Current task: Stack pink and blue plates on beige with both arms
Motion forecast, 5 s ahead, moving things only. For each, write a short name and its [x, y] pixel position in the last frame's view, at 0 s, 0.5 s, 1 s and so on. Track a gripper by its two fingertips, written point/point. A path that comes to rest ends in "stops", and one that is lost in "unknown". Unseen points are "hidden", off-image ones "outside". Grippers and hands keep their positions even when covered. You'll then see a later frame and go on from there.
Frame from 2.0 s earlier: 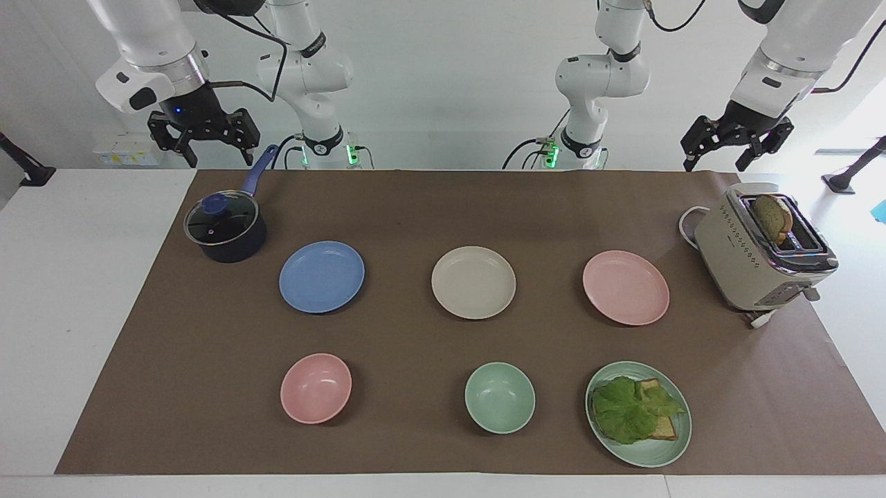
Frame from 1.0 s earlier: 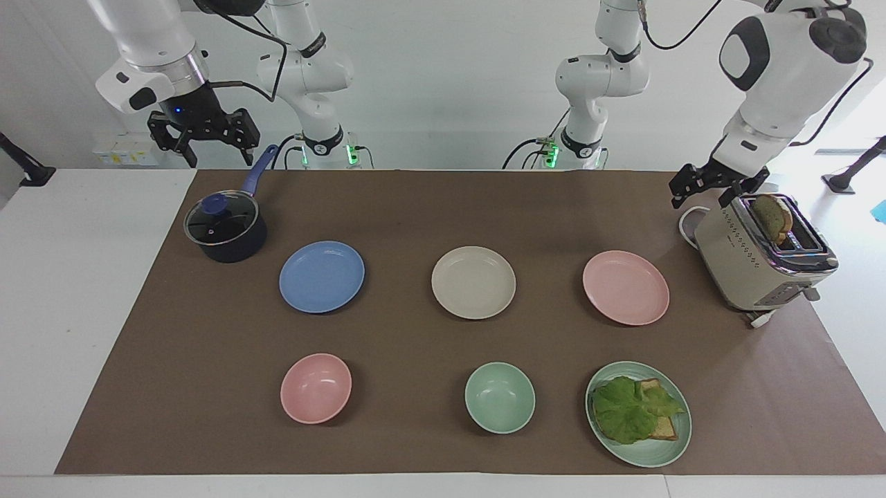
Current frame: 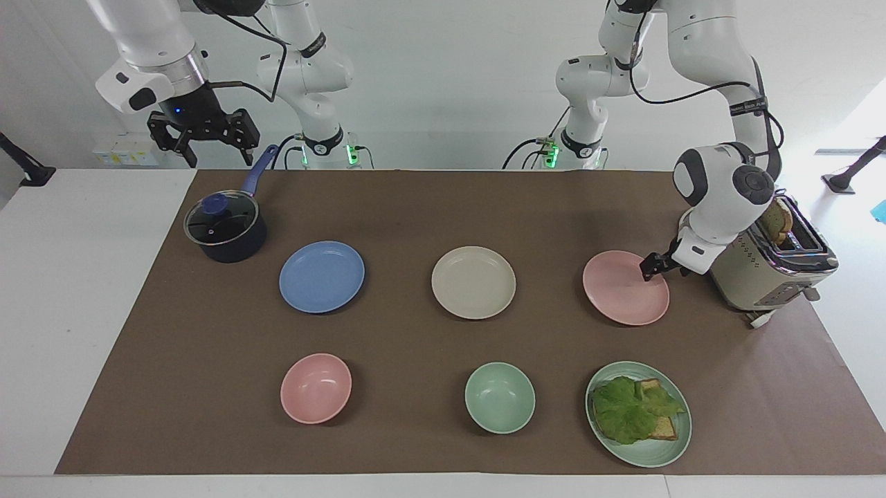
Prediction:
pink plate: [626, 288] [626, 288] [624, 288] [623, 274] [551, 259] [483, 267] [472, 278] stops
robot's left gripper: [649, 279]/[684, 273] [651, 279]/[669, 275] [661, 277]/[662, 276] [661, 254]/[662, 254] [592, 249]/[593, 249] [516, 258]/[517, 258] [512, 269]/[513, 269] [507, 270]/[523, 268] [518, 267]/[552, 263] [620, 221]/[659, 217] [678, 203]/[722, 199]

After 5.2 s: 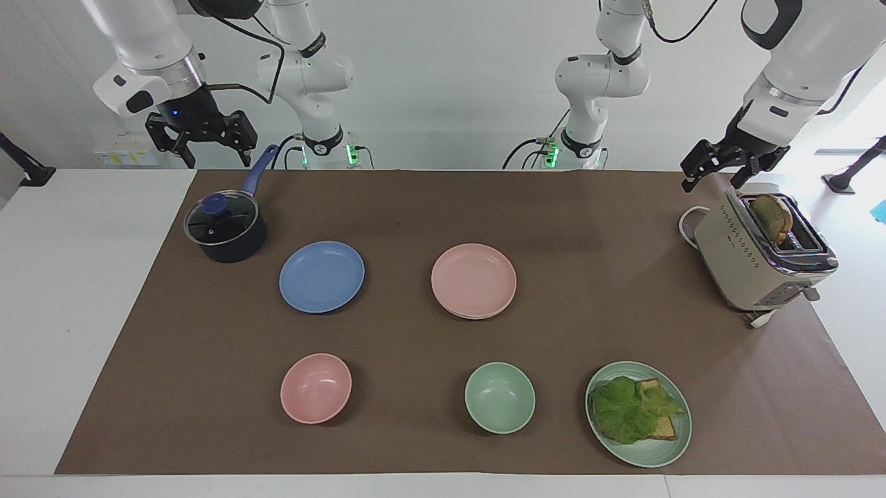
blue plate: [321, 277] [321, 277] [321, 277] [321, 277] [321, 277] [321, 277] [321, 277] [321, 277] [322, 277] [323, 269] [381, 248]
robot's right gripper: [194, 164]/[246, 163] [194, 164]/[246, 163] [195, 165]/[247, 163] [219, 210]/[266, 205] [245, 251]/[285, 246] [256, 267]/[294, 261] [258, 277]/[296, 270] [267, 284]/[299, 278] [283, 282]/[286, 282] [279, 261]/[281, 260] [333, 245]/[335, 245]

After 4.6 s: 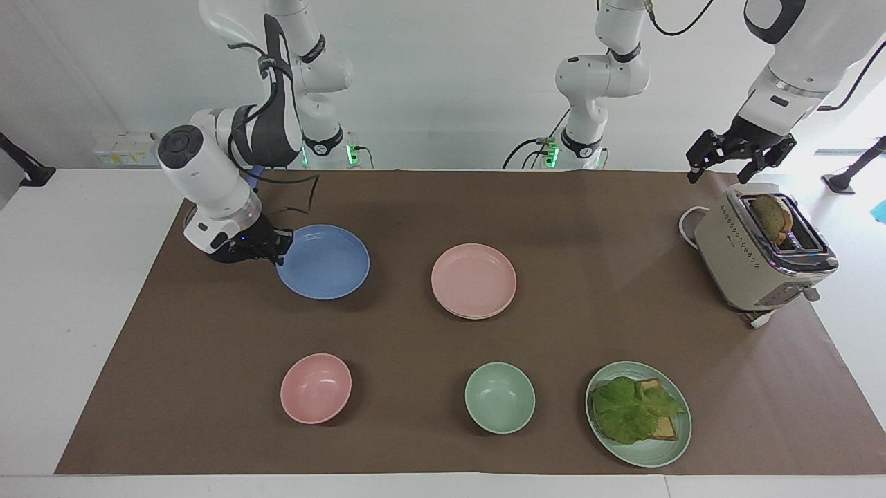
blue plate: [323, 261] [404, 243] [451, 246] [465, 250] [468, 254] [469, 266] [470, 275] stops
robot's right gripper: [284, 255]/[286, 255] [359, 241]/[361, 240] [419, 245]/[421, 245] [420, 248]/[422, 248] [422, 250]/[424, 250] [426, 262]/[428, 262] [429, 275]/[431, 275] [429, 276]/[431, 276] [425, 277]/[442, 275] [393, 274]/[432, 269] [328, 260]/[372, 256]

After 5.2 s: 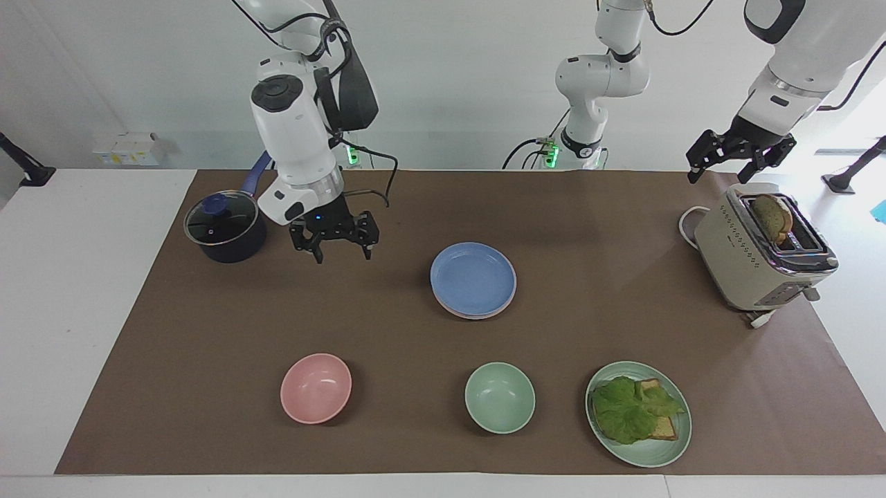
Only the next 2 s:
robot's right gripper: [308, 260]/[353, 257] [225, 199]/[274, 197] [212, 168]/[263, 167] [213, 169]/[263, 168] [198, 153]/[250, 154]

